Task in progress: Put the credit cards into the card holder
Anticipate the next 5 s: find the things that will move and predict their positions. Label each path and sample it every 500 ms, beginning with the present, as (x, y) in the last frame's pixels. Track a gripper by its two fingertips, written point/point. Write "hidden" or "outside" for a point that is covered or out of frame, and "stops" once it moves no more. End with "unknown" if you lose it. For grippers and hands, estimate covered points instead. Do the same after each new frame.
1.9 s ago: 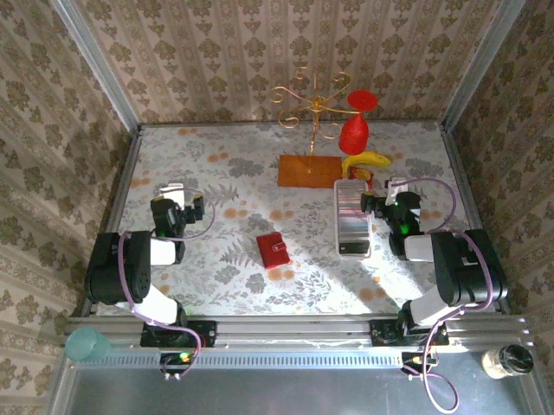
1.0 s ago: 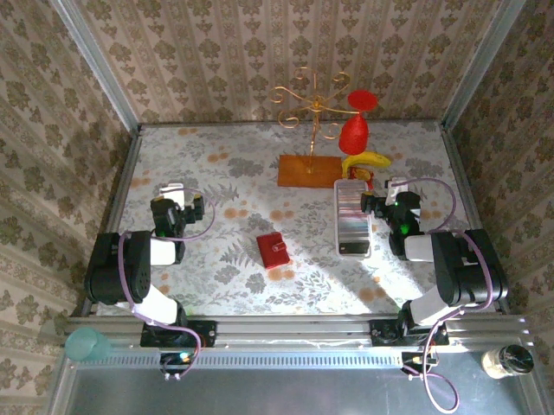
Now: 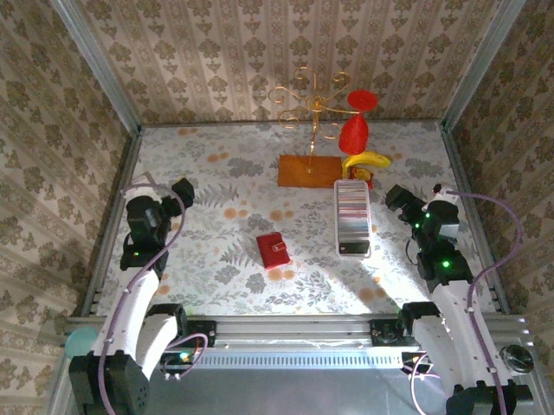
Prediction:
red card holder: (273, 250) (273, 250) (273, 250) (273, 250) (273, 250) (273, 250) (274, 245) (274, 241) stops
robot's left gripper: (155, 193)/(182, 179) (211, 228)/(234, 219) (233, 250)/(248, 244) (242, 252)/(255, 246) (251, 254)/(262, 249) (261, 256)/(269, 252) (271, 249)/(272, 249) (268, 247)/(268, 247) stops
robot's right gripper: (397, 188)/(423, 203) (318, 227)/(340, 228) (278, 241)/(284, 240) (282, 248)/(282, 248) (288, 252)/(288, 252) (287, 251)/(287, 251) (289, 251)/(289, 251) (286, 240)/(295, 240) (271, 237)/(285, 236) (273, 239)/(284, 239) (279, 240)/(279, 240)

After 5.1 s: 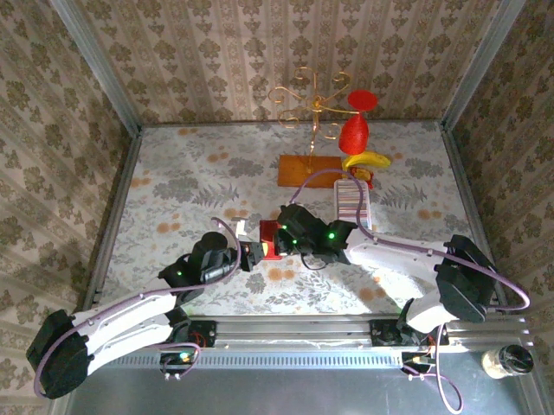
red card holder: (271, 239) (271, 240) (279, 256) (277, 256) (276, 257) (277, 258) (277, 259) (280, 260) stops
robot's left gripper: (265, 244)/(265, 245) (264, 245)/(264, 245) (263, 258)/(270, 257) (253, 254)/(272, 252) (262, 253)/(272, 253) (258, 257)/(259, 257) (256, 263)/(260, 262) (256, 263)/(261, 262) (259, 265)/(259, 265) stops
robot's right gripper: (279, 240)/(279, 240) (298, 243)/(298, 243) (296, 254)/(296, 254) (291, 250)/(291, 250) (291, 251)/(291, 251) (310, 253)/(310, 253) (316, 256)/(316, 256) (319, 256)/(319, 256) (318, 256)/(323, 256) (301, 255)/(314, 255) (289, 267)/(299, 267)

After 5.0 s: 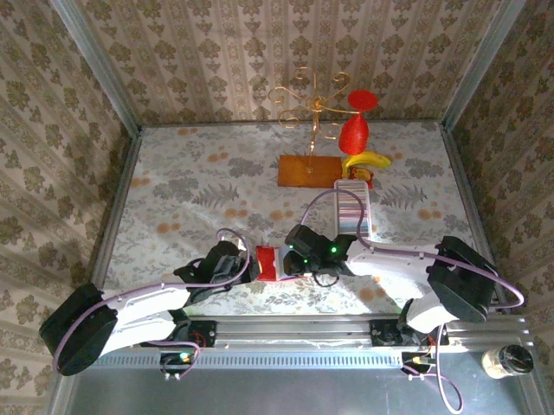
robot's right gripper: (289, 267)/(299, 266) (292, 269)/(303, 268) (285, 268)/(299, 268) (276, 265)/(290, 266) (291, 267)/(306, 267) (289, 269)/(305, 269) (277, 268)/(292, 268) (271, 268)/(285, 270) (270, 266)/(283, 270) (264, 258)/(277, 263) (257, 249)/(269, 254)

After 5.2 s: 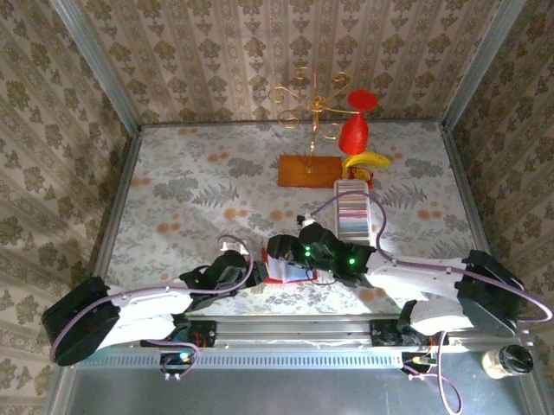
robot's left gripper: (260, 268)/(267, 267) (241, 265)/(255, 262) (259, 252)/(266, 252) (269, 255)/(273, 255) (271, 259)/(273, 259) stops
robot's right gripper: (269, 246)/(282, 251) (292, 246)/(311, 243) (314, 246)/(327, 222) (349, 248)/(354, 221) (356, 250)/(356, 226) (355, 251)/(353, 228) (353, 247)/(350, 224) (353, 246)/(351, 229) (354, 243)/(353, 236) (355, 242)/(355, 239) (357, 244)/(357, 244)

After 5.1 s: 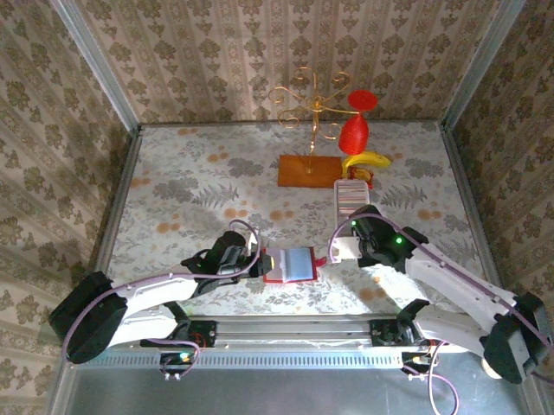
black credit card: hidden (341, 245) (326, 251) (307, 259) (301, 260) (296, 261) (291, 262) stops
robot's right gripper: (356, 244)/(356, 244) (344, 238)/(344, 238) (324, 238)/(324, 238) (309, 256)/(309, 256) (300, 261)/(300, 261) (296, 261)/(296, 261) stops

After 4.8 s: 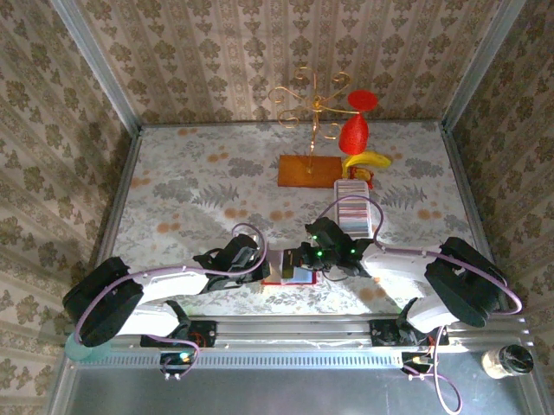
robot's right gripper: (293, 262)/(293, 262) (294, 263)/(294, 263) (295, 263)/(295, 263) (295, 265)/(295, 265) (294, 268)/(294, 268) (292, 267)/(292, 267) (291, 267)/(291, 267) (288, 268)/(290, 268) (286, 268)/(291, 269) (287, 269)/(295, 270) (281, 267)/(291, 268)

